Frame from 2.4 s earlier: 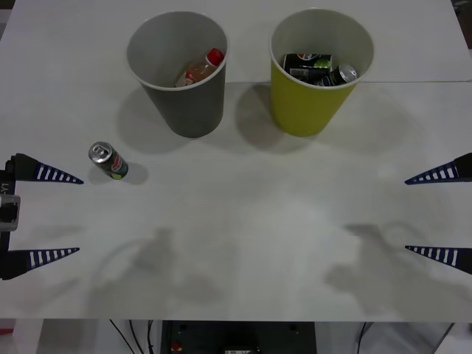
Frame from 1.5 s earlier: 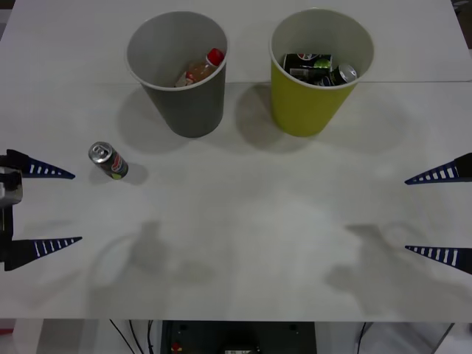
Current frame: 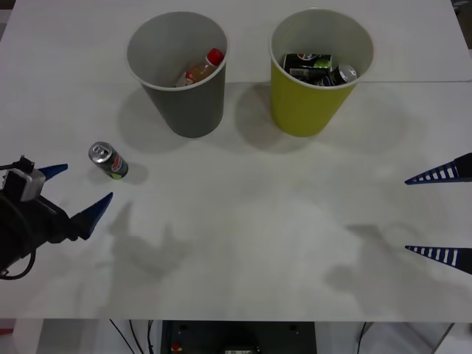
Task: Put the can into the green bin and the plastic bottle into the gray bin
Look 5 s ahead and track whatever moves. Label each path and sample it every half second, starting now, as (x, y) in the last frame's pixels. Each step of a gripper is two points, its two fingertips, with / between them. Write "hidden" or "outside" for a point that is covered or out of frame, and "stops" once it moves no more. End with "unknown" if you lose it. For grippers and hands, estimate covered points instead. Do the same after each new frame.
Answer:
black Pepsi lime can: (108, 161) (108, 161) (108, 161) (108, 161) (108, 161) (108, 161) (109, 158) (108, 154) (106, 155) (100, 157) (112, 143)
robot's left gripper: (109, 196)/(67, 170) (120, 189)/(79, 171) (120, 182)/(79, 168) (126, 172)/(86, 162) (133, 162)/(94, 154) (133, 155)/(95, 149) (119, 152)/(111, 151) (116, 149)/(113, 148) (119, 154)/(116, 152) (109, 159)/(106, 156) (104, 155)/(102, 151)

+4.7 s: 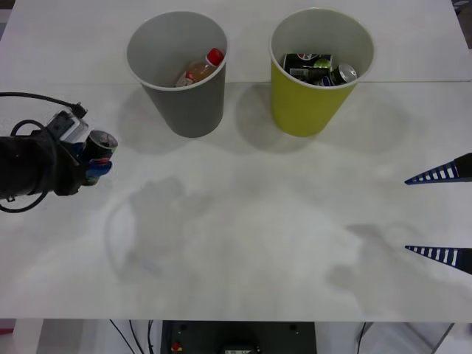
black Pepsi lime can: (97, 157) (125, 131) (154, 105) (192, 75) (249, 37) (289, 18) (308, 19) (327, 21) (328, 30) (320, 42) (313, 54)
black Pepsi can with barcode: (308, 66) (308, 66) (308, 66) (308, 66) (308, 66) (308, 66) (308, 66) (308, 66) (304, 66) (300, 66) (295, 67)
robot's left gripper: (104, 160)/(102, 157) (115, 144)/(113, 141) (154, 115)/(152, 111) (192, 85)/(190, 81) (258, 38)/(255, 34) (303, 2)/outside outside (345, 13)/(341, 9) (356, 22)/outside (315, 20)/outside (237, 55)/(215, 6)

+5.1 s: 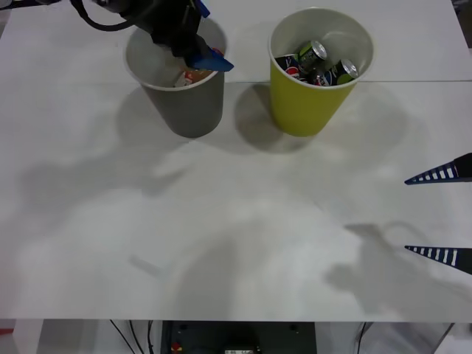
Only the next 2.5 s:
robot's left gripper: (221, 64)/(199, 15) (139, 100)/(130, 48) (85, 153)/(85, 99) (53, 199)/(59, 144) (30, 228)/(38, 171) (31, 238)/(40, 180)

